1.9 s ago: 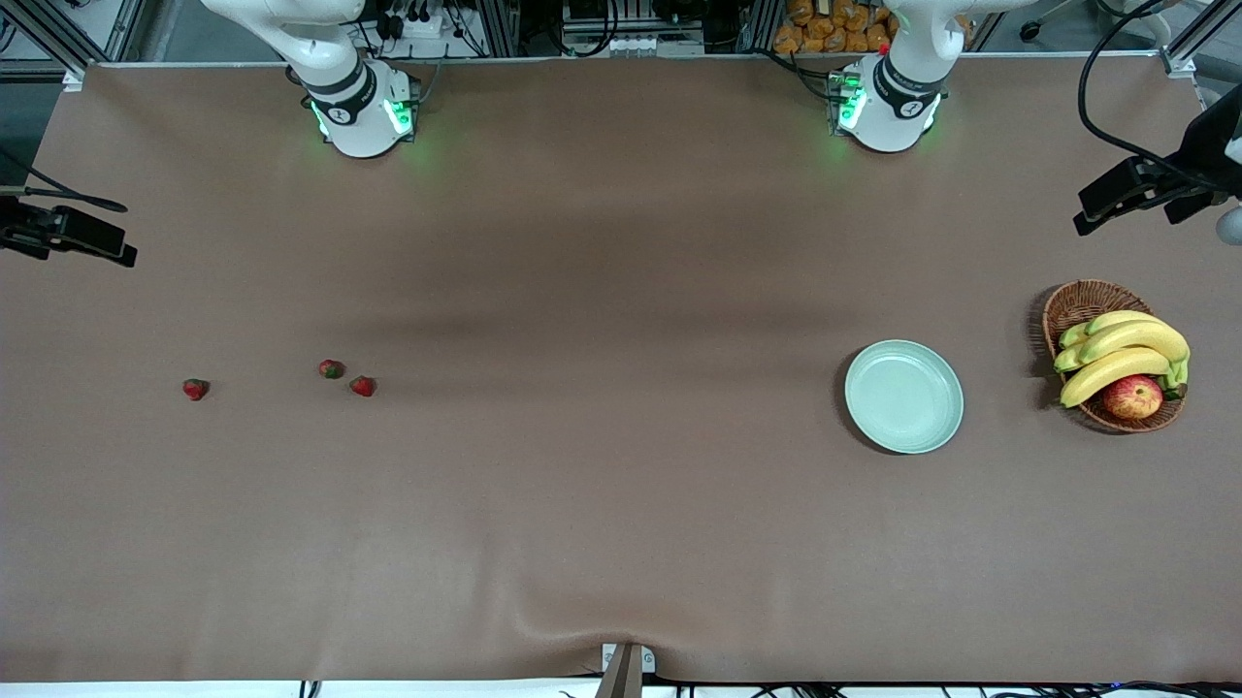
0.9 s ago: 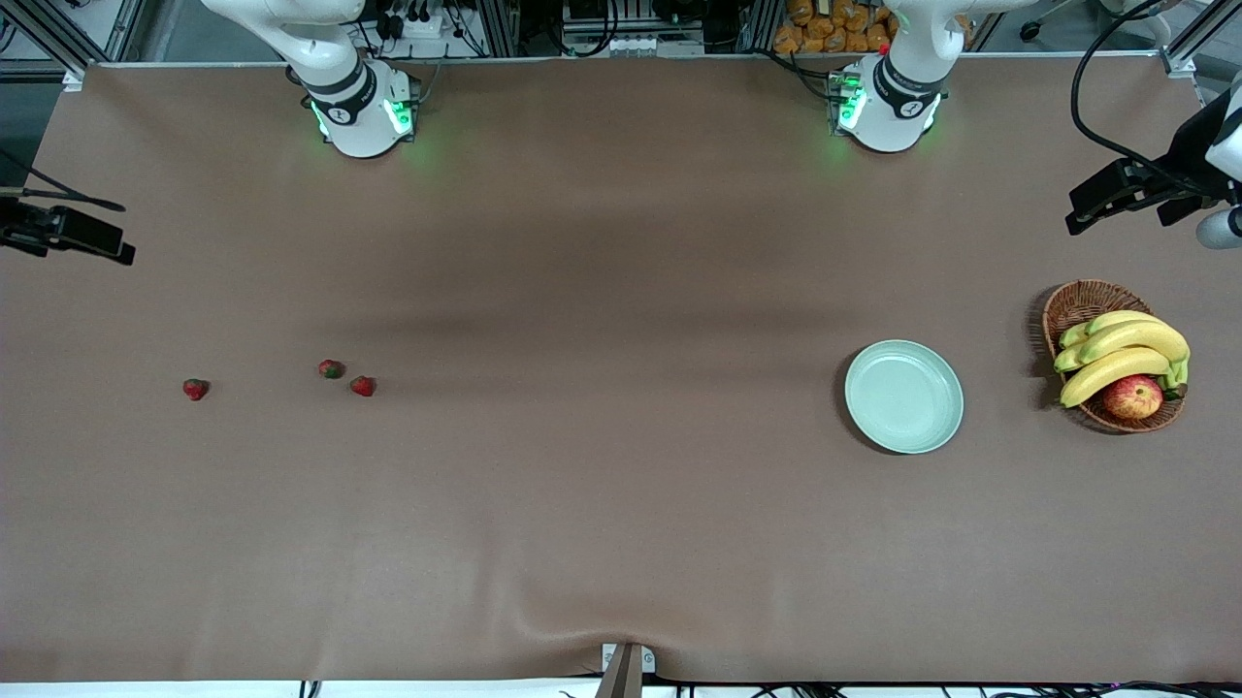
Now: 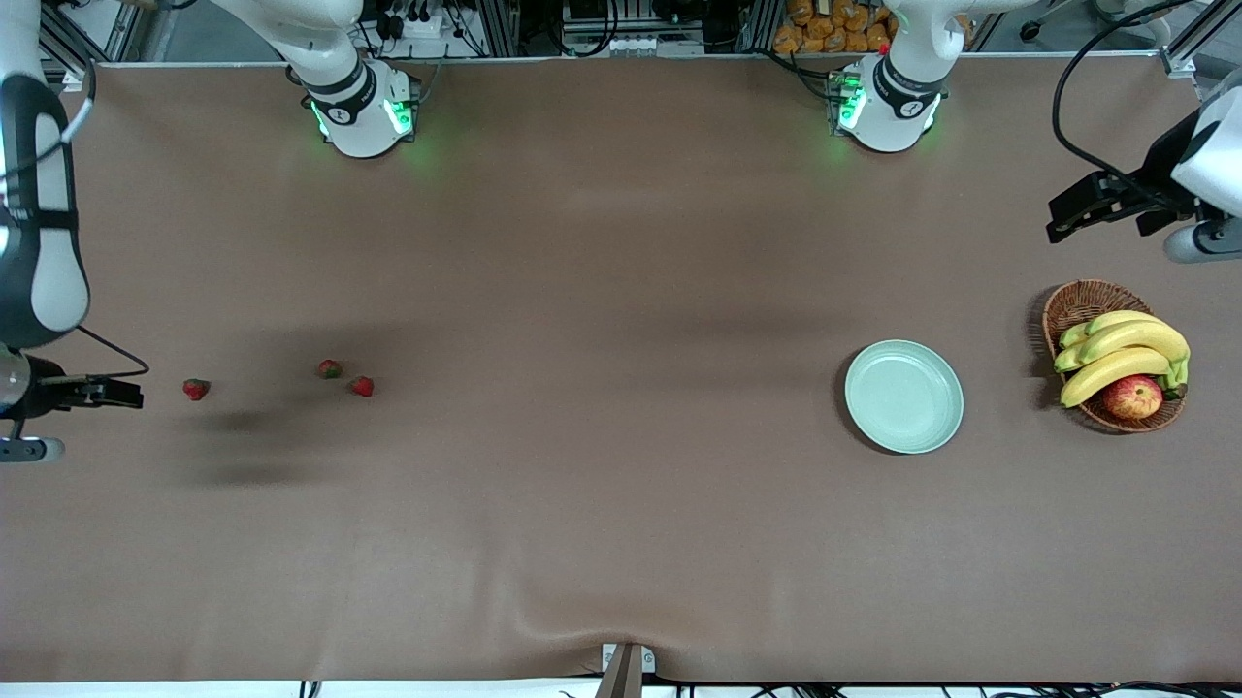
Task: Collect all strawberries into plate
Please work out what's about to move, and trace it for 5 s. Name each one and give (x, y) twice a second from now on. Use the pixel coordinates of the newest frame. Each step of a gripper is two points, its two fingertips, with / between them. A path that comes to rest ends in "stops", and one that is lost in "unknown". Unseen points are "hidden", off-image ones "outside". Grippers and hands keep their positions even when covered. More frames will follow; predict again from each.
red strawberry: (196, 390) (196, 390) (196, 390) (198, 392) (229, 428) (295, 450) (509, 413) (571, 397) (624, 383) (671, 376) (671, 376)
robot's left gripper: (1054, 238)/(1136, 229) (1034, 250)/(1114, 244) (1019, 247)/(1101, 242) (993, 242)/(1075, 242) (987, 242)/(1068, 242) (978, 245)/(1058, 246) (937, 266)/(1013, 265) (872, 293)/(941, 290) (836, 320)/(896, 317) (785, 322)/(840, 315) (711, 346)/(763, 336)
robot's right gripper: (71, 404)/(136, 402) (141, 402)/(193, 397) (160, 387)/(206, 383) (183, 380)/(210, 377) (188, 406)/(204, 404) (283, 449)/(301, 448) (512, 403)/(528, 403) (608, 365)/(623, 364) (648, 341)/(666, 339) (637, 355)/(675, 351) (559, 385)/(604, 383)

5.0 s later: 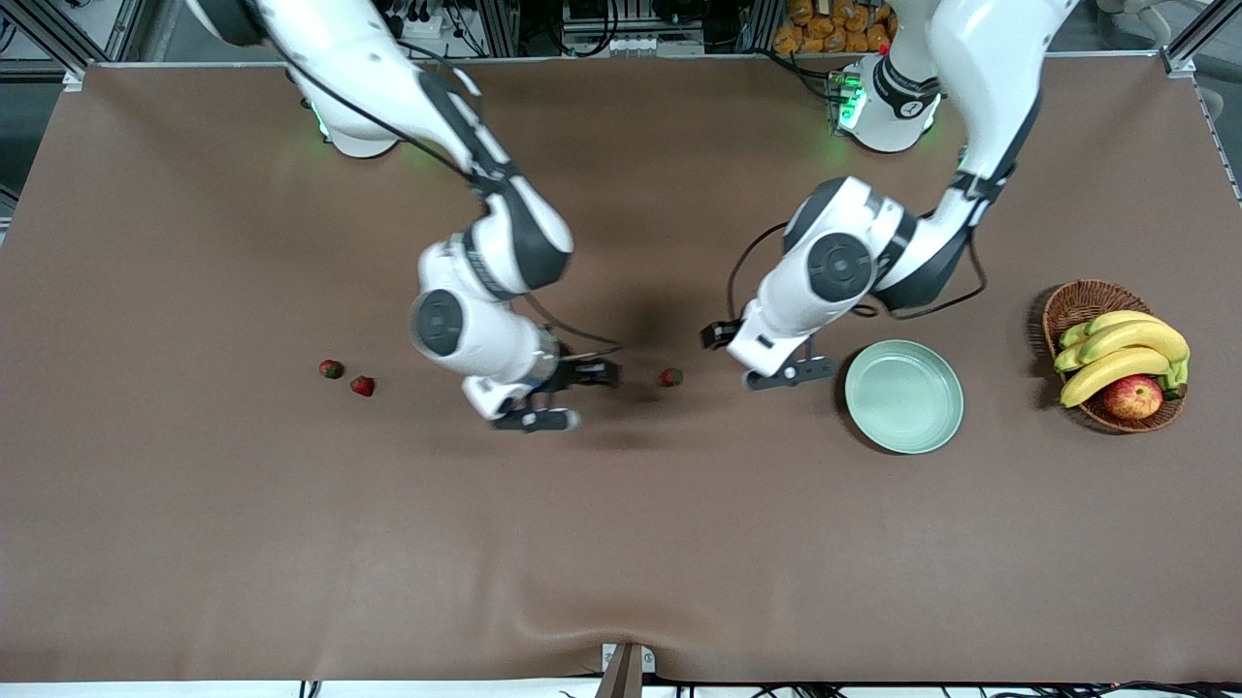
robot's left gripper: (717, 344)/(769, 334) (655, 367)/(701, 346) (655, 376)/(690, 355) (655, 378)/(681, 362) (669, 387)/(683, 378) (754, 381)/(770, 372) (841, 373)/(859, 368) (869, 376)/(887, 373) (890, 381)/(913, 379) (867, 383)/(921, 377) (804, 370)/(855, 353)
robot's right gripper: (571, 383)/(614, 382) (375, 401)/(434, 402) (241, 420)/(295, 425) (243, 404)/(292, 412) (271, 384)/(317, 392) (286, 370)/(332, 377) (305, 363)/(345, 368) (321, 363)/(337, 365) (320, 404)/(337, 404) (501, 406)/(517, 407) (634, 375)/(650, 377)

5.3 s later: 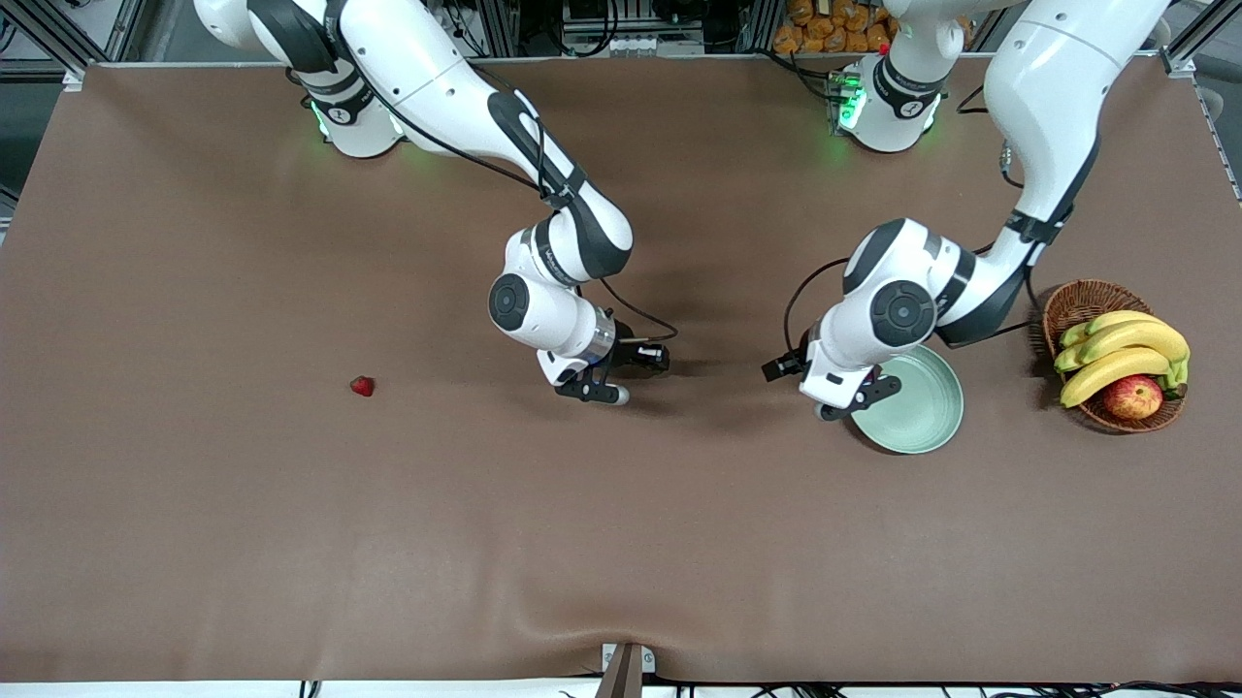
red strawberry: (363, 386) (363, 386) hidden (363, 386) hidden hidden hidden (415, 411) hidden hidden hidden
robot's left gripper: (777, 370)/(823, 350) (753, 378)/(795, 353) (689, 371)/(722, 336) (659, 363)/(686, 325) (649, 355)/(677, 318) (648, 353)/(667, 329) (659, 374)/(669, 360) (753, 382)/(767, 369) (834, 370)/(852, 361) (885, 371)/(904, 366) (894, 379)/(923, 374)
robot's right gripper: (650, 362)/(666, 364) (615, 385)/(653, 394) (440, 413)/(486, 423) (345, 410)/(398, 418) (311, 395)/(360, 400) (327, 383)/(369, 388) (345, 384)/(364, 386) (373, 409)/(389, 411) (532, 410)/(547, 415) (634, 371)/(648, 374) (646, 366)/(667, 371)

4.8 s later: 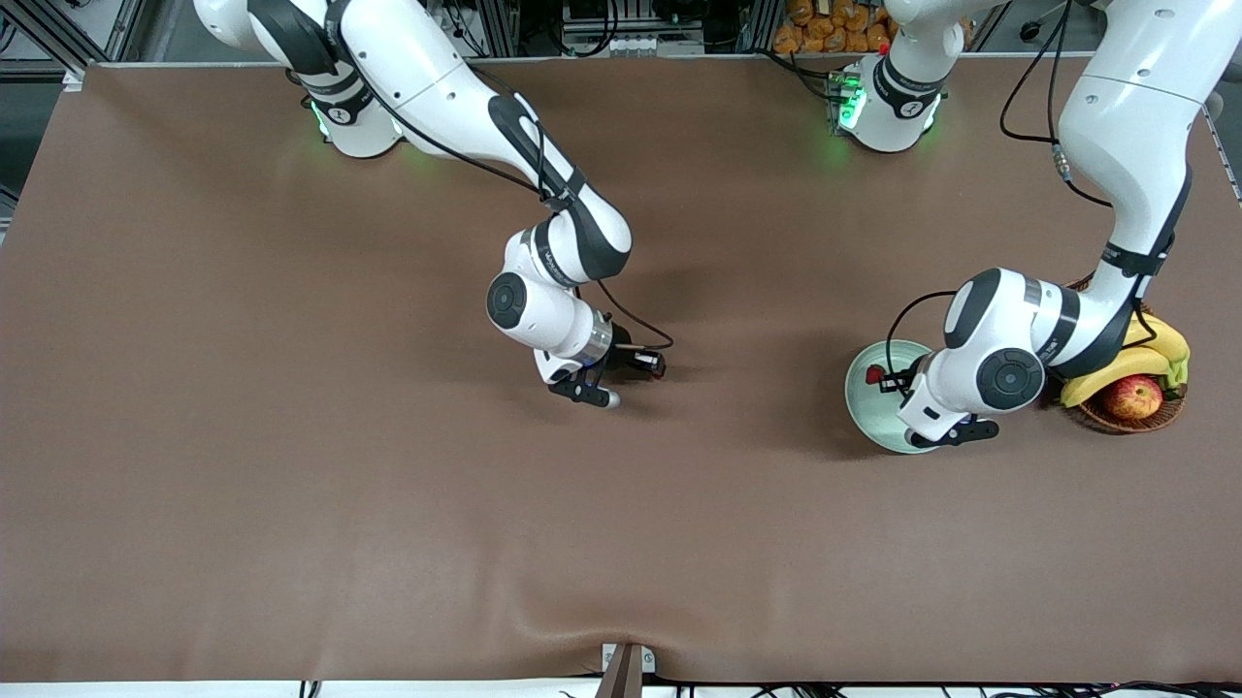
robot's left gripper: (896, 377)/(915, 374) (876, 382)/(927, 372) (776, 365)/(825, 345) (665, 353)/(711, 337) (641, 376)/(679, 366) (648, 381)/(677, 373) (669, 396)/(685, 391) (744, 388)/(762, 382) (834, 372)/(852, 367) (873, 385)/(893, 382) (866, 398)/(919, 392)
robot's right gripper: (648, 366)/(662, 369) (630, 373)/(669, 383) (523, 395)/(571, 402) (319, 356)/(382, 362) (185, 321)/(253, 334) (102, 308)/(178, 314) (75, 302)/(153, 306) (94, 292)/(172, 294) (105, 287)/(183, 287) (107, 287)/(184, 287) (87, 286)/(163, 289)

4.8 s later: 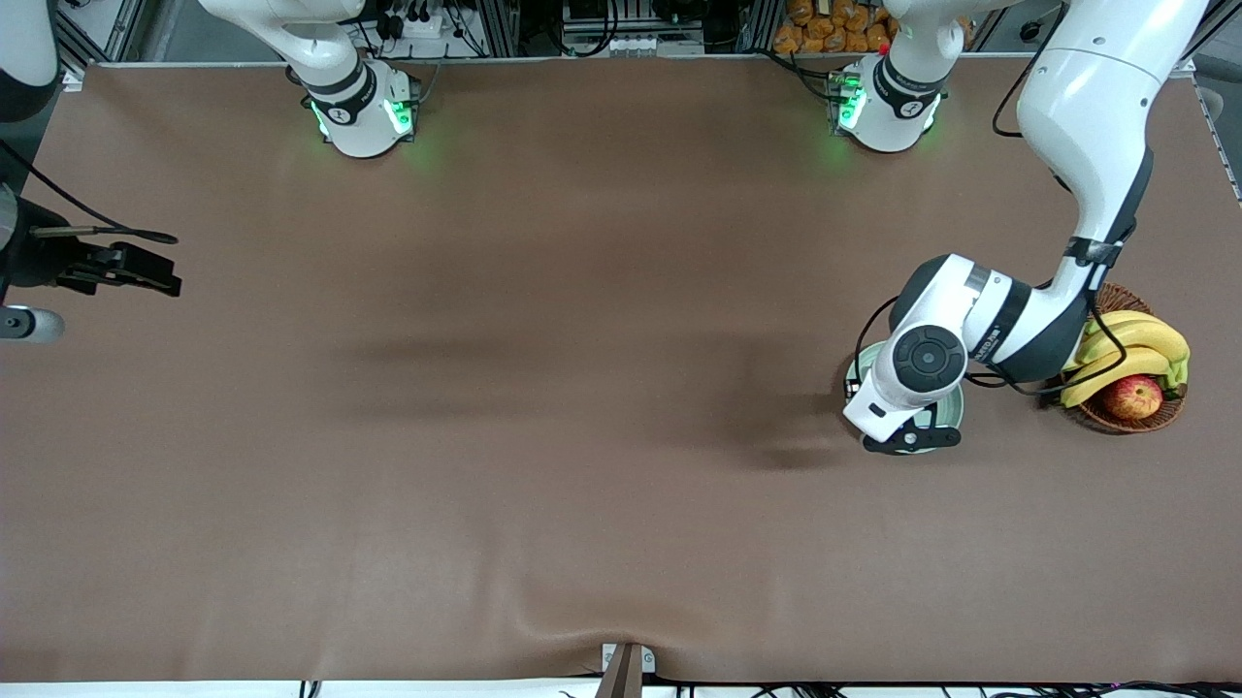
robot's left gripper: (869, 391)/(907, 387) (868, 389)/(933, 382) (895, 345)/(968, 331) (953, 313)/(1031, 301) (1031, 266)/(1112, 257) (1079, 224)/(1164, 220) (1087, 221)/(1172, 221) (1073, 221)/(1159, 222) (1047, 220)/(1132, 224) stops

